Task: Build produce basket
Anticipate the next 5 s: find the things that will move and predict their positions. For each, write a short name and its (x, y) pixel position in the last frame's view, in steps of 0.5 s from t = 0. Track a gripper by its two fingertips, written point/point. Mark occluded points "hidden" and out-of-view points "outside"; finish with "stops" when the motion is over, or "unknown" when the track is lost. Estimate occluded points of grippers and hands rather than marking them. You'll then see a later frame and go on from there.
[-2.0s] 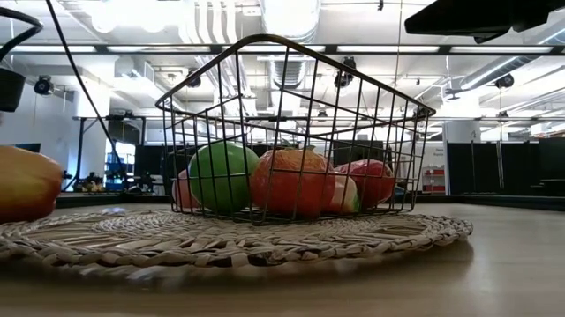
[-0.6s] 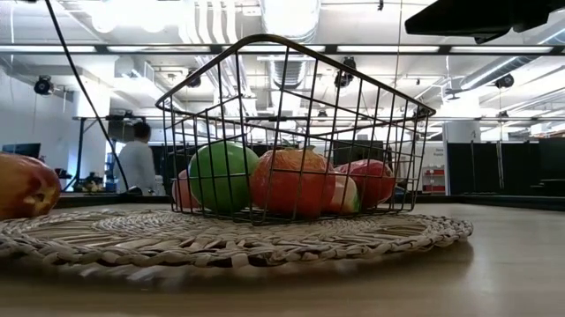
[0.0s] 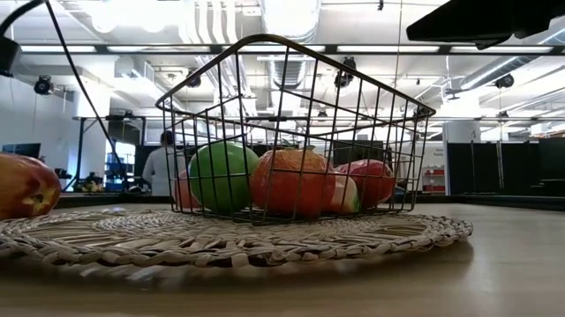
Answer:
red-yellow mango: (11, 187) (11, 187) (48, 123) (100, 98) (174, 132) (249, 166) (279, 180) stops
robot's left gripper: outside outside outside (124, 15)/(124, 15) (264, 99)/(264, 99) (277, 144)/(277, 144) (287, 131)/(286, 135) (241, 24)/(237, 18) outside outside outside
robot's right gripper: (407, 34)/(407, 34) (407, 34)/(407, 34) (407, 35)/(407, 35) (404, 36)/(404, 36) (420, 25)/(420, 25) (430, 19)/(430, 19) (432, 27)/(432, 27) (422, 34)/(422, 34) (412, 40)/(412, 40) stops

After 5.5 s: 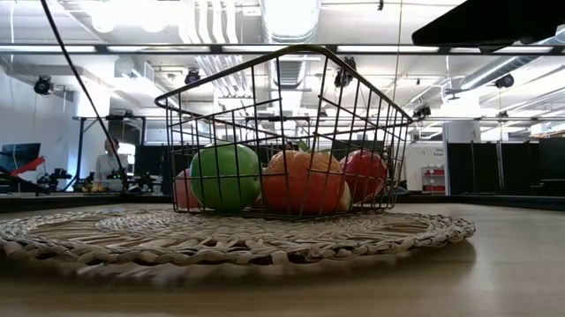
dark green avocado: hidden hidden (119, 40) (249, 85) (249, 171) stops
robot's left gripper: outside outside outside (272, 96)/(267, 77) (266, 152)/(253, 126) (239, 85)/(226, 62) (190, 125)/(197, 123) (200, 164)/(211, 156) (183, 191)/(197, 184) (183, 189)/(195, 185) (199, 181)/(214, 173)

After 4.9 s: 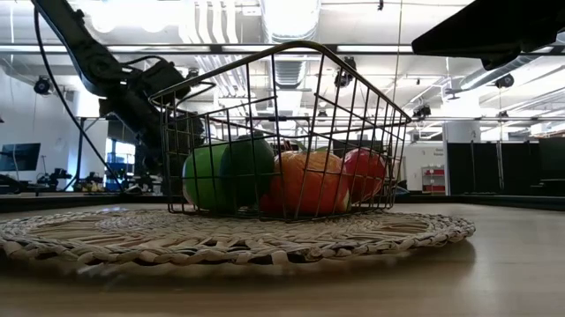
dark green avocado: (247, 171) (247, 171) (247, 171) (247, 171) (247, 171) (247, 171) (249, 172) (250, 172) (251, 176) (254, 181) (256, 181)
pink peach: (203, 188) hidden hidden (239, 30) (266, 20) (278, 35) (280, 37) (285, 41) (286, 32) (293, 44) (309, 95)
robot's left gripper: (196, 182)/(211, 175) (201, 187)/(214, 181) (220, 133)/(229, 121) (237, 6)/outside (275, 37)/(266, 7) (281, 37)/(277, 43) (282, 27)/(276, 44) (283, 37)/(276, 51) (282, 48)/(277, 59) (283, 64)/(275, 76) (261, 11)/(266, 8)
robot's right gripper: (412, 49)/(412, 49) (413, 50)/(413, 50) (413, 50)/(413, 50) (354, 31)/(354, 32) outside/(312, 21) outside/(305, 31) (272, 21)/(284, 41) (276, 26)/(288, 42) (286, 17)/(297, 37) (280, 29)/(293, 47) (310, 85)/(321, 97)

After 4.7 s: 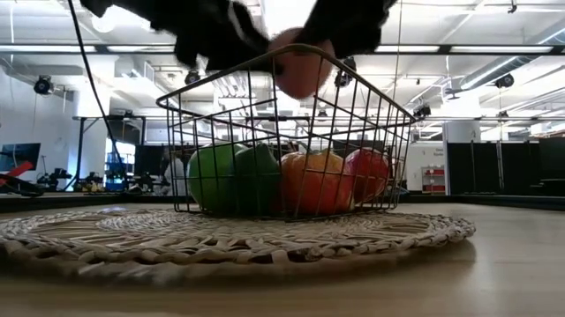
dark green avocado: (256, 181) (256, 181) (253, 181) (244, 180) (248, 183) (249, 185) (252, 185) stops
pink peach: (301, 63) (314, 117) (290, 156) (275, 158) stops
wire basket: (287, 137) (287, 137) (285, 136) (276, 131) (276, 131) (276, 131) (278, 131) stops
green apple: (223, 178) (223, 178) (221, 178) (206, 177) stops
robot's left gripper: (280, 53)/(276, 65) (235, 3)/outside (195, 57)/(194, 43) (188, 68)/(190, 58) (186, 72)/(191, 60) (184, 80)/(194, 70) (238, 137)/(244, 129) (254, 157)/(258, 155) (250, 161)/(252, 161) (254, 143)/(254, 143) (251, 59)/(251, 59)
robot's right gripper: (294, 50)/(307, 64) (310, 107)/(321, 118) (282, 150)/(294, 160) (272, 154)/(284, 165) (274, 101)/(288, 116) (340, 6)/(354, 17) (391, 41)/(405, 49) (393, 45)/(408, 53) (391, 44)/(407, 52) (395, 40)/(409, 50) (405, 21)/(417, 33)

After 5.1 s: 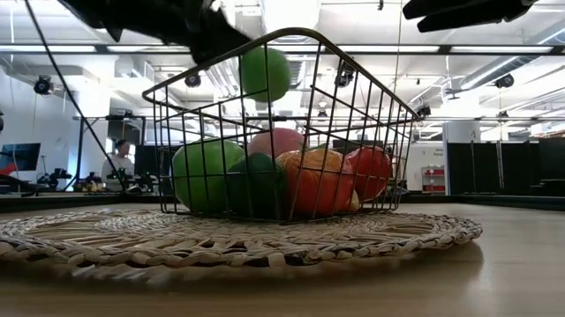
dark green avocado: (256, 185) (252, 185) (248, 185) stops
green apple: (264, 75) (292, 97) (321, 118) (343, 136) stops
robot's left gripper: (257, 47)/(257, 47) (329, 63)/(329, 63) (333, 99)/(333, 99) (330, 76)/(331, 65) (258, 8)/outside (192, 88)/(201, 87) (179, 140)/(190, 140) (187, 146)/(198, 149) (184, 160)/(194, 166) stops
robot's right gripper: (405, 15)/(419, 28) outside/(426, 15) outside/(435, 4) outside/(436, 9) (390, 53)/(402, 61) (360, 91)/(371, 92) (314, 150)/(323, 157) (273, 166)/(278, 174) (274, 189)/(280, 199) (292, 189)/(292, 191) (306, 161)/(306, 161)

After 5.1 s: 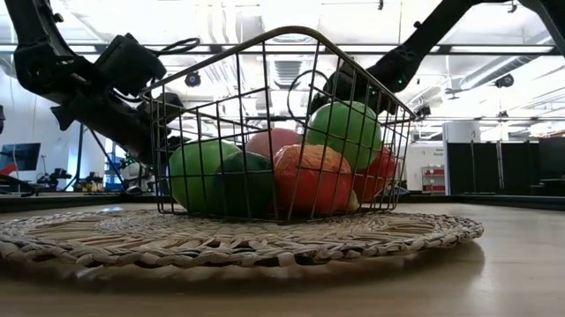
dark green avocado: (245, 185) (218, 185) (148, 183) (148, 183) (148, 183) (148, 183) (148, 183) (148, 183) (146, 184) stops
pink peach: (275, 157) (263, 154) (233, 147) stops
green apple: (343, 137) (336, 132) (320, 117) (320, 117) (320, 117) (320, 117) (320, 117) (320, 117) (317, 117) stops
wire basket: (278, 129) (265, 123) (235, 110) (235, 110) (235, 110) (235, 110) (235, 110) (235, 110) (238, 110) stops
round woven placemat: (230, 238) (226, 245) (221, 262) (221, 262) (221, 262) (221, 262) (221, 262) (221, 262) (218, 262) (213, 262) (213, 262)
green apple: (207, 176) (185, 175) (135, 170) (135, 170) (135, 170) (135, 170) (135, 170) (135, 170) (138, 171) (143, 172) (143, 172)
orange-red tomato: (312, 180) (296, 179) (256, 175) (256, 175) (256, 175) (256, 175) (256, 175) (256, 175) (251, 175) (243, 175) (243, 175)
small pale yellow fruit: (339, 196) (331, 197) (312, 196) (312, 196) (312, 196) (312, 196) (312, 196) (312, 196) (310, 196) stops
robot's right gripper: (303, 157)/(303, 157) (290, 145)/(286, 150) (285, 152)/(280, 156) (278, 178)/(275, 178) (275, 188)/(275, 188) (275, 118)/(275, 118) (277, 135)/(277, 135) (254, 171)/(256, 171) (244, 181)/(250, 185) (248, 189)/(249, 189) (276, 160)/(276, 160)

